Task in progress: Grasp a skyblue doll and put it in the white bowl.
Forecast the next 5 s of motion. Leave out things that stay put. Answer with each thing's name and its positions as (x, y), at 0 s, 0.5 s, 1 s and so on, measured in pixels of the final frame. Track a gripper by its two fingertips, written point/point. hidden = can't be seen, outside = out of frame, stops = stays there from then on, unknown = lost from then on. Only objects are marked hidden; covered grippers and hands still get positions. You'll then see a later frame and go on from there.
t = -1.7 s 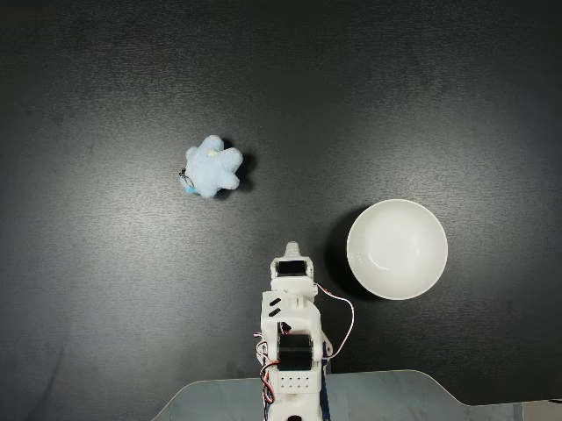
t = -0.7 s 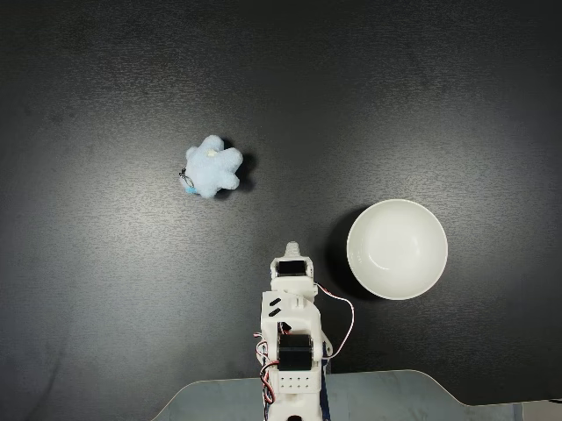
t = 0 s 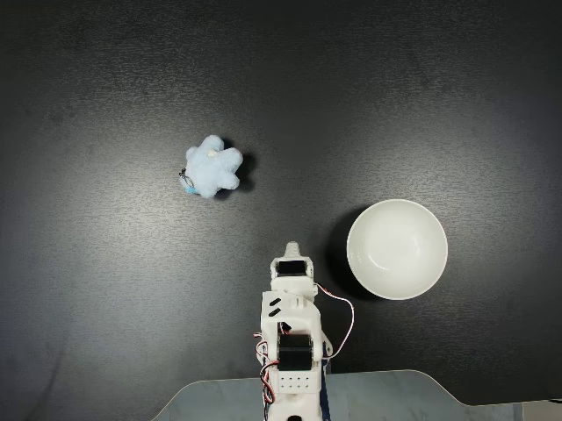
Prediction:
white robot gripper: (292, 243)/(292, 246) (289, 237)/(289, 244) (285, 231)/(287, 242) (282, 225)/(284, 240) (260, 221)/(262, 235) (237, 216)/(241, 229) (217, 180)/(224, 197) (199, 168)/(210, 189) (191, 166)/(205, 193) (195, 153)/(212, 193) (199, 139)/(220, 193)

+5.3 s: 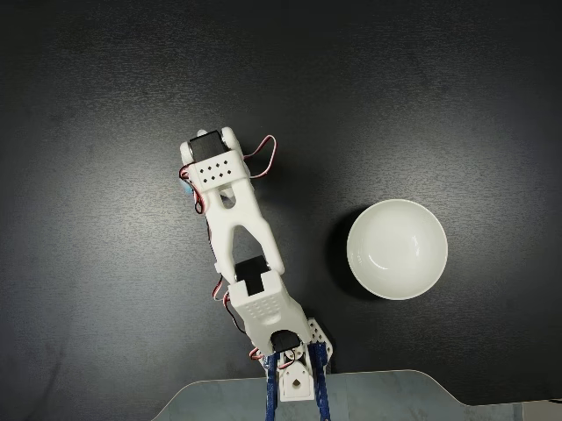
sky-blue plush doll: (212, 167) (212, 167) (212, 167) (212, 167) (214, 170) (217, 175) (207, 146) (293, 155) (442, 214) (409, 247) (395, 253)
white robot gripper: (202, 132)/(224, 193) (188, 144)/(214, 196) (181, 149)/(209, 198) (187, 143)/(214, 196) (196, 146)/(218, 194) (209, 172)/(215, 186) (202, 139)/(208, 156) (287, 138)/(288, 159) (451, 200)/(439, 217) (416, 242)/(404, 252) (403, 242)/(390, 259)

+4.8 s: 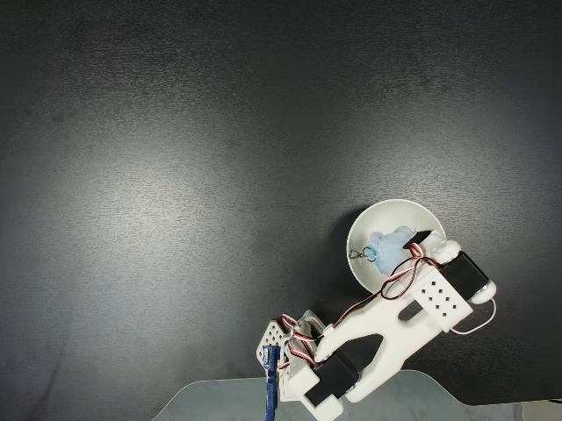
sky-blue plush doll: (399, 253) (389, 254) (384, 256) stops
white robot gripper: (406, 248)/(393, 257) (399, 232)/(386, 261) (404, 208)/(381, 261) (387, 170)/(360, 251) (327, 169)/(317, 235) (298, 202)/(298, 237) (290, 213)/(291, 253) (289, 236)/(290, 255) (289, 241)/(289, 246) stops

